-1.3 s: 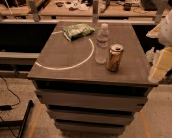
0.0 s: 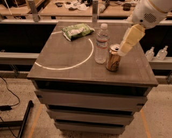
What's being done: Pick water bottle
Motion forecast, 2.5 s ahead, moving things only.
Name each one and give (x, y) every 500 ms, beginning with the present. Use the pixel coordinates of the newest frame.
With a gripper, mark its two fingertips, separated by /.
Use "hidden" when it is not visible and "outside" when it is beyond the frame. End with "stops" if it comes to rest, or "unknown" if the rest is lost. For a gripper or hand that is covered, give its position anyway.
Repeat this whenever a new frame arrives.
clear plastic water bottle: (102, 45) (102, 45) (102, 45) (101, 45) (100, 42) (100, 37)
robot gripper: (121, 54)/(127, 20) (105, 48)/(113, 24) (98, 44)/(104, 30) (97, 43)/(101, 34) (97, 39)/(99, 32) (97, 34)/(99, 28)

